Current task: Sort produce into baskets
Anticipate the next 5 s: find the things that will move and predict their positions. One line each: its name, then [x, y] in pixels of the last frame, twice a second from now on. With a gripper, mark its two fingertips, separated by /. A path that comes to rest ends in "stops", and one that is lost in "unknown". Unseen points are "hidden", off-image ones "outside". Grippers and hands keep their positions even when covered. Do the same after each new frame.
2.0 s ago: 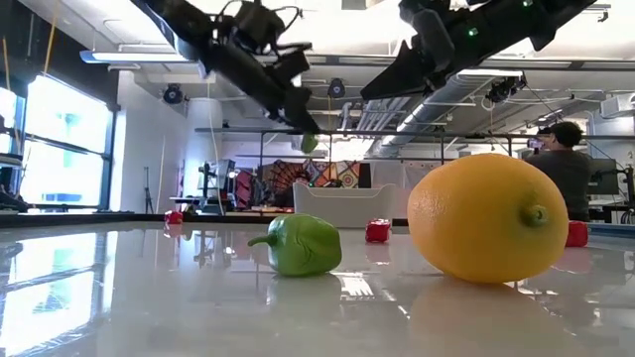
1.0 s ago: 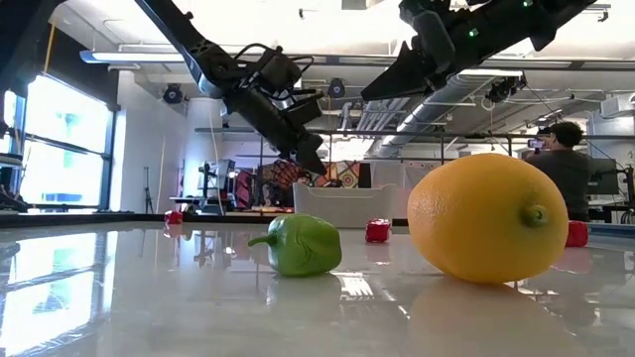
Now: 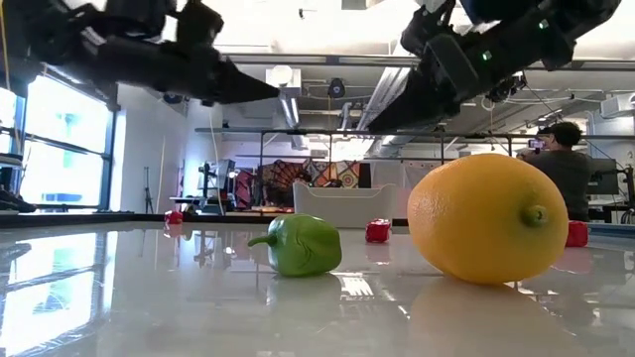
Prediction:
red pepper: [377, 231] [377, 231] [377, 232] [376, 232] [397, 148] [617, 26] hidden hidden hidden hidden hidden
robot's left gripper: [281, 94]/[281, 94] [254, 87]/[254, 87] [252, 93]/[252, 93] [251, 90]/[250, 90] [251, 84]/[251, 84] [255, 83]/[254, 83] [256, 81]/[256, 81] [256, 81]/[256, 80] [256, 79]/[256, 79] [256, 85]/[256, 85] [241, 100]/[241, 100]
robot's right gripper: [368, 132]/[368, 132] [370, 187]/[375, 187] [371, 230]/[375, 223] [371, 232]/[374, 230] [394, 139]/[394, 148] outside/[630, 24] outside outside outside outside [461, 114]/[463, 139]

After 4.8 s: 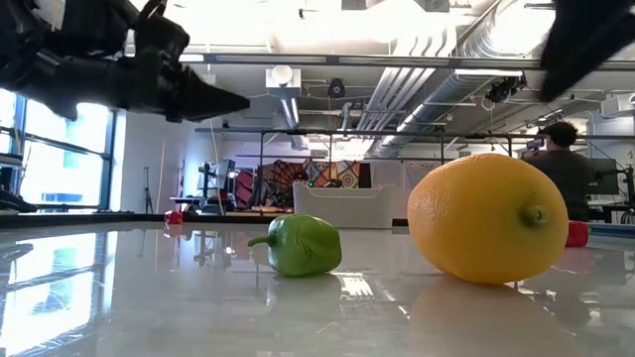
yellow lemon: [487, 218] [487, 218] [488, 217] [489, 215] [444, 155] [294, 96] [228, 49] [213, 8] [213, 16] [212, 20] [209, 24]
robot's left gripper: [250, 100]/[250, 100] [239, 101]/[239, 100] [238, 100]/[238, 100] [238, 100]/[238, 100] [237, 97]/[237, 97] [204, 70]/[203, 70] [157, 37]/[155, 36] outside outside outside outside
robot's right gripper: [540, 75]/[538, 103] [464, 139]/[485, 169] [444, 129]/[514, 188] [457, 214]/[513, 242] [422, 150]/[451, 181] [273, 84]/[298, 122] [212, 43]/[237, 65] [197, 7]/[221, 15] [201, 22]/[221, 22] [197, 22]/[220, 23] [204, 33]/[237, 33]

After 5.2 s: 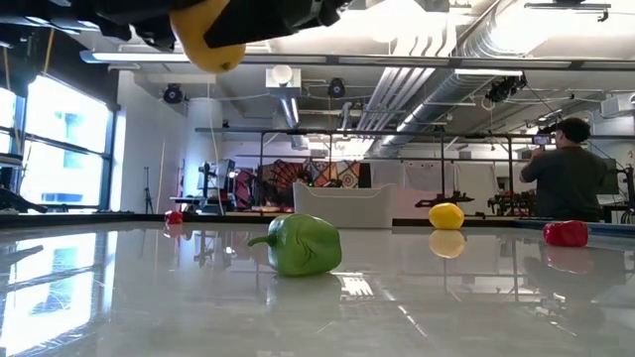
yellow lemon: [207, 28] [126, 28] hidden hidden hidden hidden hidden hidden hidden hidden hidden
robot's left gripper: [217, 2]/outside outside outside outside outside outside outside outside outside outside outside
robot's right gripper: [217, 44]/[247, 37] [254, 81]/[274, 69] [259, 93]/[271, 87] [261, 98]/[272, 92] [254, 107]/[265, 103] [254, 107]/[265, 103] [254, 108]/[265, 103] [254, 108]/[265, 103] [255, 109]/[266, 104] [257, 111]/[267, 106] [283, 151]/[291, 144]

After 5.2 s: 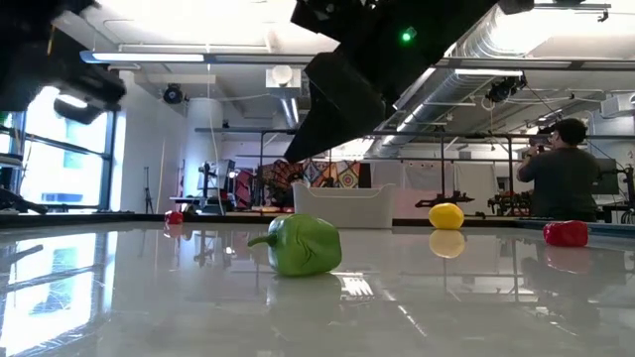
red pepper: [566, 234] [566, 234] [566, 234] [566, 234] [566, 234] [566, 234] [566, 234] [564, 232] [561, 226] [558, 220] hidden
robot's left gripper: outside outside [8, 121]/[8, 121] outside outside outside [22, 20]/[22, 20] [98, 14]/[98, 14] [150, 18]/[150, 18] [152, 43]/[152, 43] [162, 49]/[162, 49]
robot's right gripper: [289, 158]/[298, 151] [290, 149]/[299, 142] [294, 143]/[304, 137] [294, 143]/[304, 136] [297, 140]/[306, 135] [381, 116]/[388, 115] [517, 161]/[511, 154] [528, 187]/[512, 180] [583, 247]/[557, 235] [555, 229]/[552, 227] [623, 116]/[619, 118]

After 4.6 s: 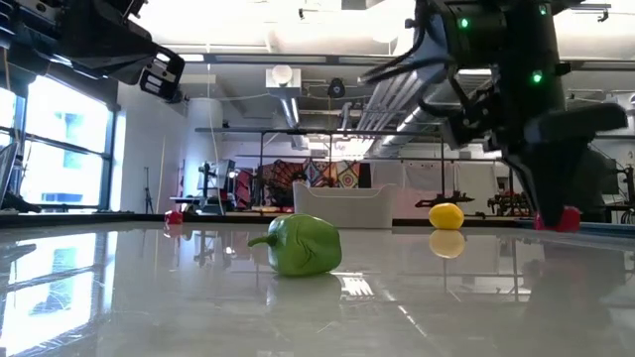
clear plastic basket: [5, 177] [5, 177] [5, 177] [5, 177] [16, 186] [27, 195] stops
robot's left gripper: [152, 43]/[152, 43] [150, 57]/[150, 57] [59, 77]/[59, 77] outside [28, 156]/[28, 156] [41, 126]/[41, 126] [108, 38]/[108, 38] [182, 48]/[182, 48] [172, 36]/[172, 36] [172, 37]/[172, 37] [182, 45]/[182, 45]
robot's right gripper: [553, 222]/[551, 222] outside outside outside outside outside [539, 115]/[539, 115] [409, 74]/[402, 87] [347, 150]/[334, 169] [315, 225]/[300, 236] [299, 242]/[297, 243]

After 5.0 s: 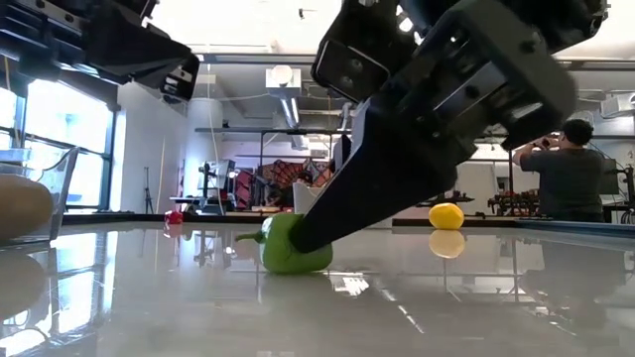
green pepper: [295, 243] [314, 132] [344, 167] [362, 188] hidden hidden hidden hidden hidden hidden hidden
red pepper: [174, 217] [174, 217] [174, 217] [174, 217] [174, 217] [174, 216] [175, 213] [175, 211] [231, 148] [296, 84] [319, 46]
robot's left gripper: [182, 45]/[182, 45] [223, 77]/[223, 77] [228, 141]/[228, 141] [213, 156]/[213, 156] [191, 177]/[192, 178] [180, 196]/[175, 201] [173, 213]/[164, 219] [168, 214]/[165, 216] [231, 156]/[230, 154] [299, 88]/[298, 83] [326, 50]/[324, 43]
robot's right gripper: [299, 242]/[297, 243] [315, 135]/[316, 136] [351, 164]/[353, 165] [359, 191]/[364, 191] [354, 178]/[366, 179] [347, 138]/[358, 141] [349, 142]/[359, 144] [350, 144]/[360, 145] [349, 144]/[355, 142] [338, 88]/[338, 83] [339, 66]/[342, 44]

